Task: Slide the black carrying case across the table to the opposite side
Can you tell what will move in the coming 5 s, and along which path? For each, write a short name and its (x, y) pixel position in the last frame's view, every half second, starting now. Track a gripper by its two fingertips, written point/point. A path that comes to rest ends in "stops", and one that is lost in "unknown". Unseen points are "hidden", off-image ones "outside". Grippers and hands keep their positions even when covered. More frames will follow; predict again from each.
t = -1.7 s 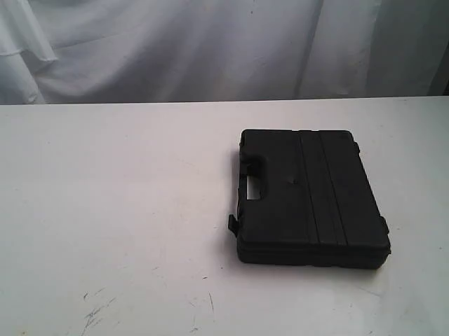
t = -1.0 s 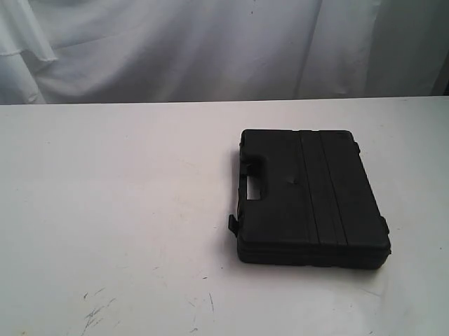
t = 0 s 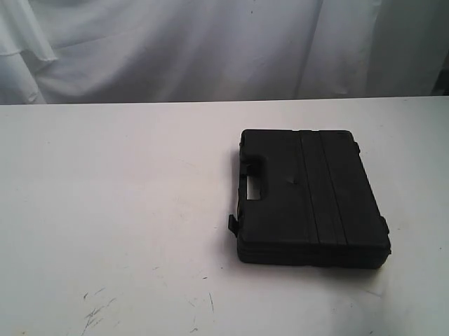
black carrying case: (309, 199) (309, 199) (309, 199) (309, 199) (309, 199) (309, 199) (309, 199) (300, 200) (265, 208) (224, 216) (219, 215)
robot's right gripper: outside (446, 112)/(446, 112) (344, 96)/(344, 96) (264, 139)/(264, 139) (239, 161)/(252, 161) (231, 185)/(250, 186) (233, 193)/(252, 194) (234, 201)/(244, 201) (194, 213)/(203, 213) (151, 217)/(161, 218) (147, 216)/(157, 217)

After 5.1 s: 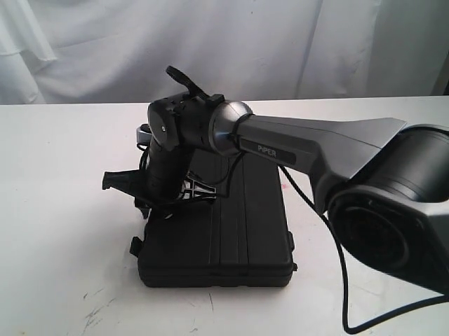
robot's right gripper: (146, 216)/(159, 217) (157, 184)/(174, 184) (175, 117)/(175, 117) (222, 81)/(222, 81) (261, 21)/(261, 21) (448, 47)/(448, 47) outside outside outside outside outside

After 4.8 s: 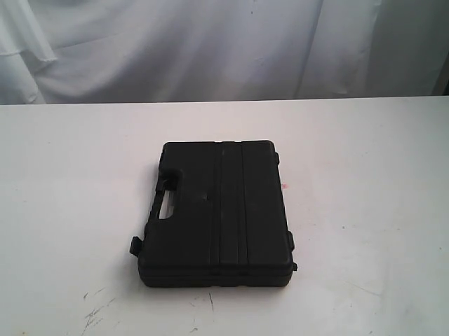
robot's left gripper: outside outside outside outside outside outside (12, 120)/(12, 120) (128, 167)/(143, 167) (144, 205)/(170, 202) (146, 217)/(172, 214) (147, 226)/(171, 224)

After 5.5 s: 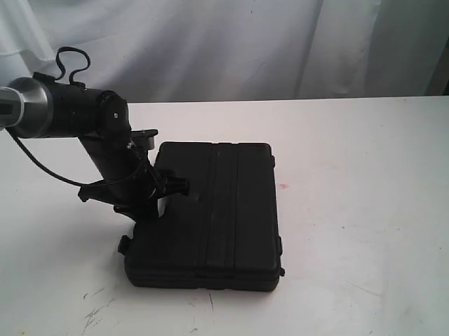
black carrying case: (208, 217) (156, 217) (105, 217) (102, 217) (98, 218) stops
robot's left gripper: (149, 223)/(158, 222) (86, 224)/(96, 224) (45, 226)/(55, 226) (40, 227)/(49, 227) (34, 226)/(45, 226) (10, 204)/(49, 207) (16, 129)/(16, 129) outside outside stops

